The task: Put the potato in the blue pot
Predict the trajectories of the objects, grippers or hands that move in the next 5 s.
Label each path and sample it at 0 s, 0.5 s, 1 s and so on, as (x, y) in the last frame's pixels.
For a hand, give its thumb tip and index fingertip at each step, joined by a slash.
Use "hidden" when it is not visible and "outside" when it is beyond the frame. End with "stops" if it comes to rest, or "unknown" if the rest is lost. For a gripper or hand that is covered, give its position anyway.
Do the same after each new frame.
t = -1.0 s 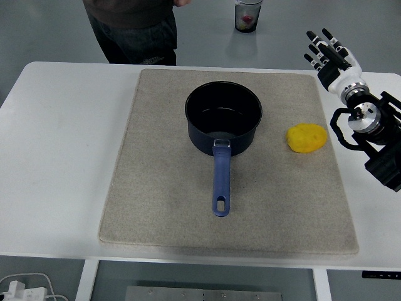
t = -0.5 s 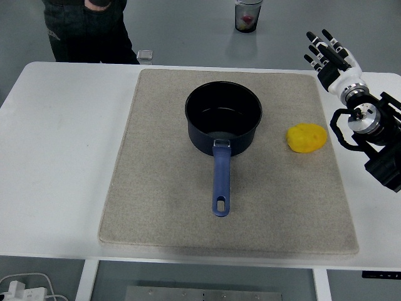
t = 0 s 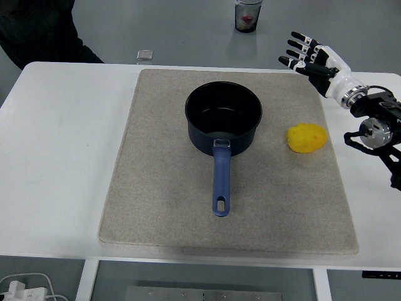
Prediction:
yellow potato: (307, 138) (307, 138) (307, 138) (307, 138) (307, 138) (307, 139) (307, 132) (303, 102) (278, 80) (243, 81) (216, 87)
five-fingered robot hand: (280, 59)/(293, 34) (291, 105)/(288, 65) (299, 130)/(294, 86) (294, 145)/(291, 102) (298, 152)/(293, 111) (302, 152)/(295, 121) (303, 144)/(297, 115) (299, 115)/(294, 85) (275, 95)/(268, 62) (241, 95)/(233, 63) (214, 100)/(205, 69)

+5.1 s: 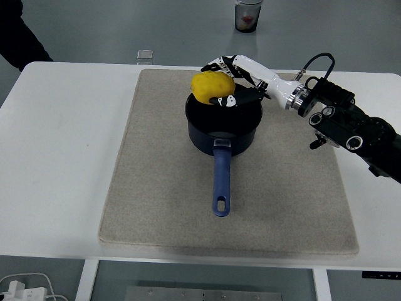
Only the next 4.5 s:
yellow potato: (213, 88) (206, 96) (208, 99) (211, 106) (215, 119) (219, 130) stops
five-fingered robot hand: (211, 100)/(202, 70) (204, 109)/(195, 79) (206, 111)/(197, 82) (208, 112)/(200, 75) (216, 95)/(214, 53) (230, 69)/(237, 30) (253, 54)/(269, 28) (277, 38)/(297, 23) (290, 36)/(310, 25) (297, 36)/(317, 27)

